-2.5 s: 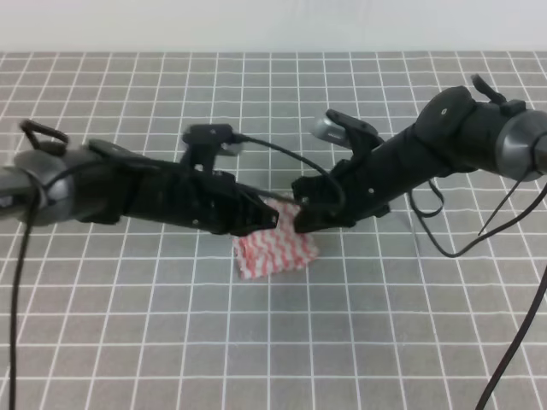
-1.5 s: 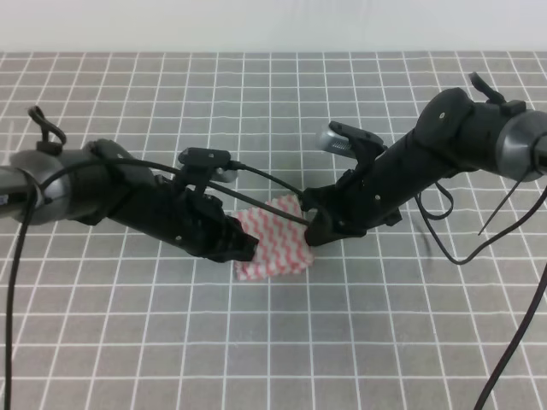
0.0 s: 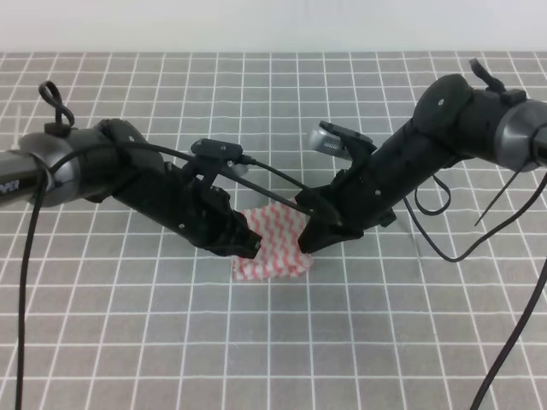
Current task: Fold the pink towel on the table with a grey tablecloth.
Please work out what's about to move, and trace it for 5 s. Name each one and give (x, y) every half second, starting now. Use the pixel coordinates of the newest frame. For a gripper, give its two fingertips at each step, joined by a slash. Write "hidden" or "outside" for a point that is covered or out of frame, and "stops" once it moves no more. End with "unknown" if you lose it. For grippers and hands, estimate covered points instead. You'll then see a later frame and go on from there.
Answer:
left gripper: (255, 255)/(261, 240) (250, 256)/(257, 240) (246, 257)/(255, 241) (246, 257)/(254, 240) (245, 257)/(254, 240) (254, 220)/(261, 207) (258, 209)/(264, 198) (256, 195)/(263, 184) (218, 183)/(221, 153) (122, 255)/(124, 173) (31, 394)/(37, 271)
right gripper: (301, 248)/(297, 199) (298, 253)/(292, 207) (294, 257)/(288, 212) (291, 251)/(286, 207) (289, 245)/(284, 203) (286, 231)/(282, 190) (292, 214)/(287, 176) (301, 199)/(296, 161) (328, 169)/(328, 135) (395, 175)/(393, 141) (513, 259)/(473, 207)

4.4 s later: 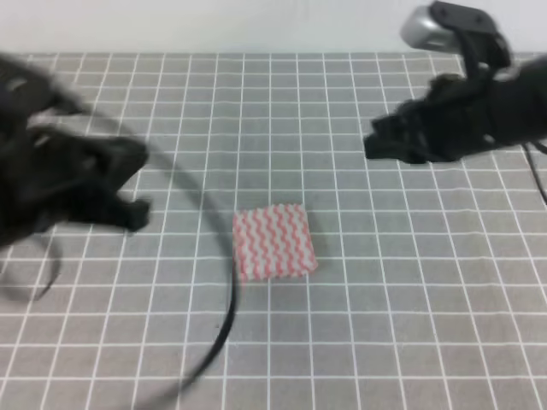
left gripper: (145, 218)/(145, 152) (31, 405)/(41, 255) (32, 348)/(21, 335) (42, 358)/(31, 345) (52, 368)/(41, 355) (52, 368)/(41, 355) (54, 369)/(43, 356) (54, 369)/(43, 356) (54, 369)/(43, 356) (30, 362)/(18, 352) (20, 366)/(7, 358)
right gripper: (366, 154)/(373, 125) (513, 259)/(473, 207) outside outside outside outside outside outside outside outside outside

